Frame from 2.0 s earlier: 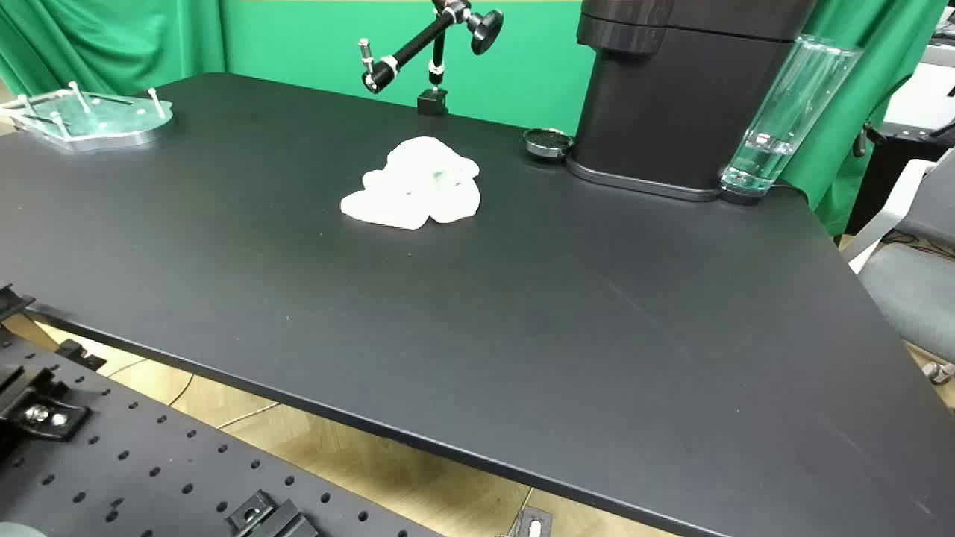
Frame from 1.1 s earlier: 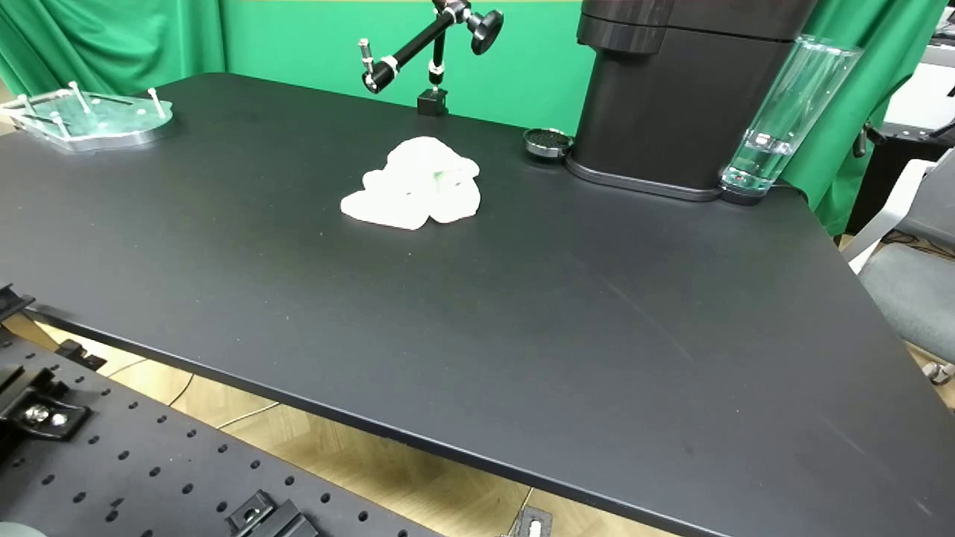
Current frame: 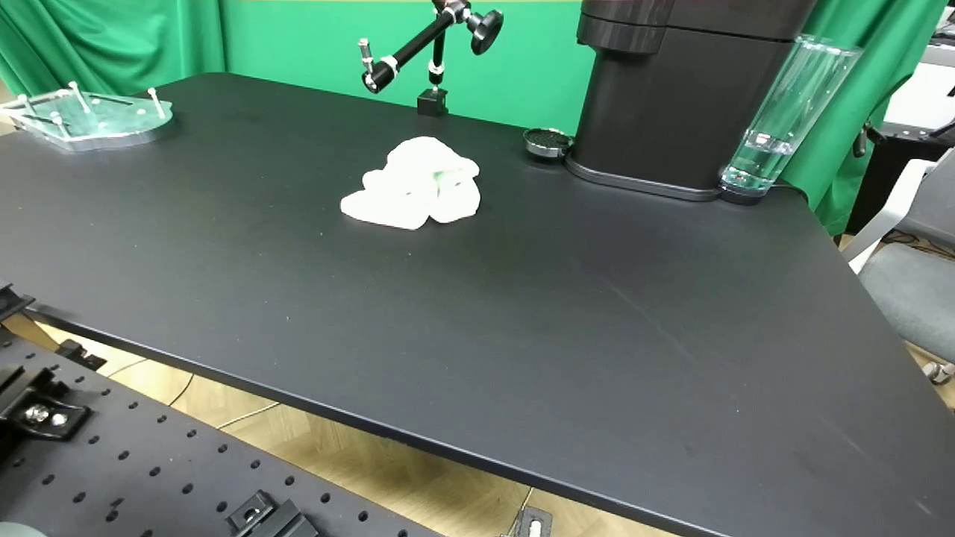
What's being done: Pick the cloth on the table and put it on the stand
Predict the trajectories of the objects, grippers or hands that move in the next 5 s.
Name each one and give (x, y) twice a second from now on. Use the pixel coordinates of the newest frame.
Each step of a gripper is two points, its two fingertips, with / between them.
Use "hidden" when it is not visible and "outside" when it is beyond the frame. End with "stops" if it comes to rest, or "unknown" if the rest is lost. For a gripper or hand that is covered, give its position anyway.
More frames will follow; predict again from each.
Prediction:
gripper: outside outside outside (505, 82)/(433, 61) (483, 107)/(420, 84) (479, 116)/(418, 91) (479, 117)/(418, 93) (474, 142)/(414, 133) (457, 164)/(402, 157) (443, 162)/(416, 158) (435, 131)/(434, 131)

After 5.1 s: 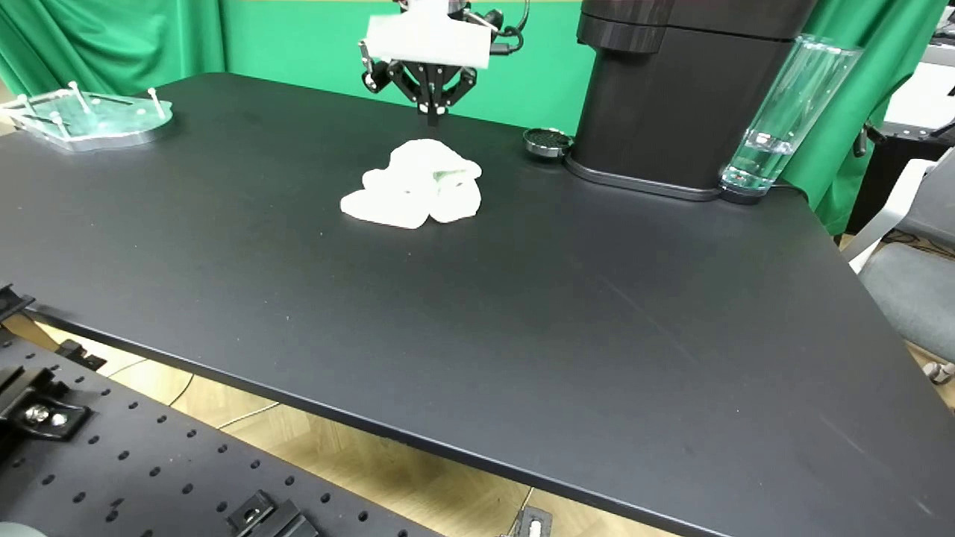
white cloth: (416, 186) (416, 186) (416, 186) (416, 186) (416, 188) (427, 172) (440, 153) (421, 111) (399, 63) (393, 59) (398, 77)
gripper: (435, 125)/(434, 125) (420, 89)/(419, 89) (437, 126)/(412, 121) (459, 161)/(405, 151) (449, 181)/(411, 174) (437, 169)/(429, 167) (439, 108)/(437, 108) (397, 46)/(396, 46) outside outside (361, 42)/(360, 42)

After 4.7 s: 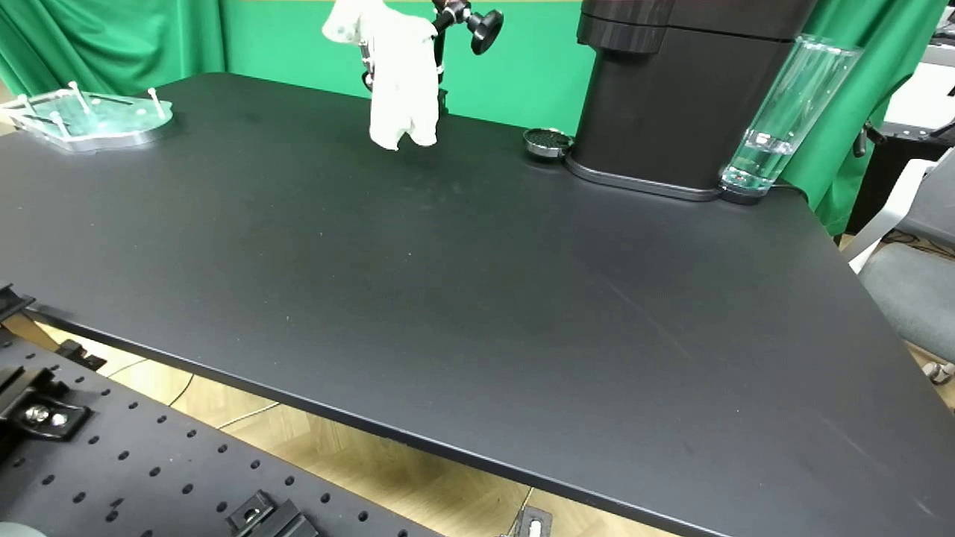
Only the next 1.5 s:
white cloth: (395, 66) (401, 87) stops
gripper: (352, 6)/(351, 6) (366, 65)/(365, 65) (366, 83)/(364, 83) (357, 77)/(334, 76)

